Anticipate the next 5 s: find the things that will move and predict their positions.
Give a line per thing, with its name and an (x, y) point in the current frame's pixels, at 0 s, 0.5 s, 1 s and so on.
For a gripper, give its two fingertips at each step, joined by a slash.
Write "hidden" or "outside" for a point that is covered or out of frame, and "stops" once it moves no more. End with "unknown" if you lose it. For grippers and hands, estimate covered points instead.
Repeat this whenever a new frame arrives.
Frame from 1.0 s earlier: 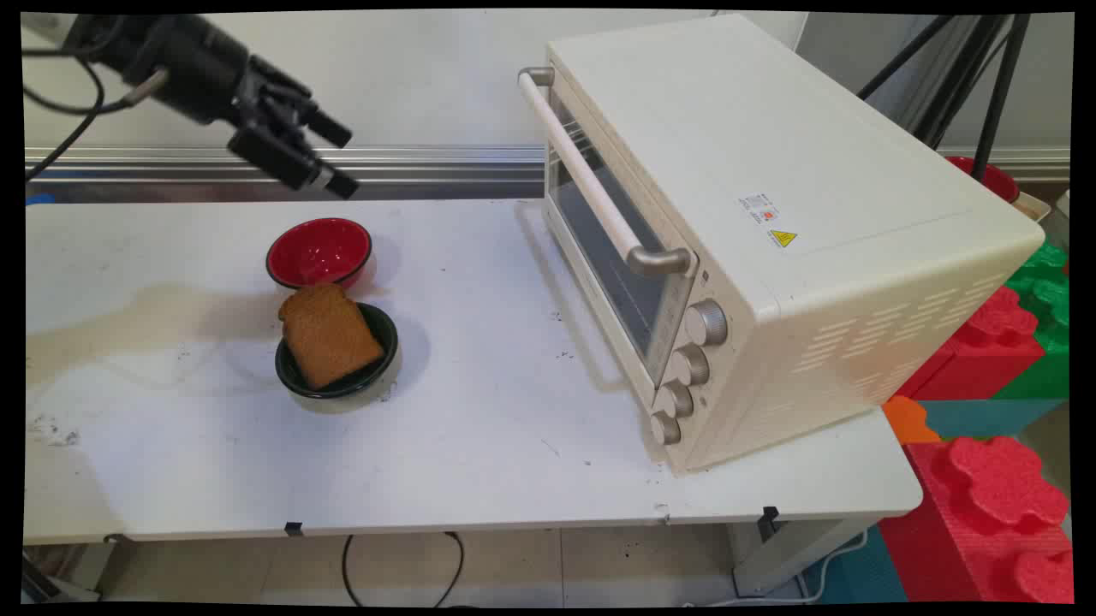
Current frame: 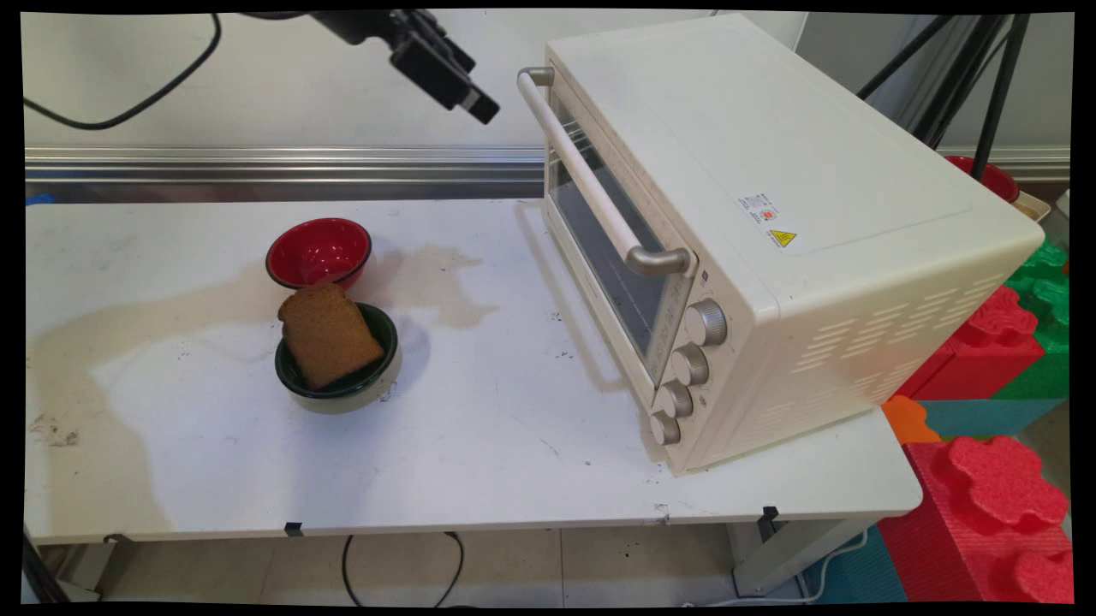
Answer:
glass oven door with handle: (606, 228) (606, 228) (606, 228) (606, 228) (606, 228) (597, 230) (583, 234) (565, 243) (545, 253) (529, 268) (518, 285)
black robot gripper: (493, 115)/(471, 67) (533, 115)/(511, 71) (569, 125)/(553, 87) (579, 127)/(561, 109) (591, 141)/(574, 131) (581, 159)/(565, 150) (555, 176)/(538, 166) (524, 202)/(506, 192) (490, 233)/(469, 224) (470, 270)/(450, 264) (445, 303)/(426, 298)

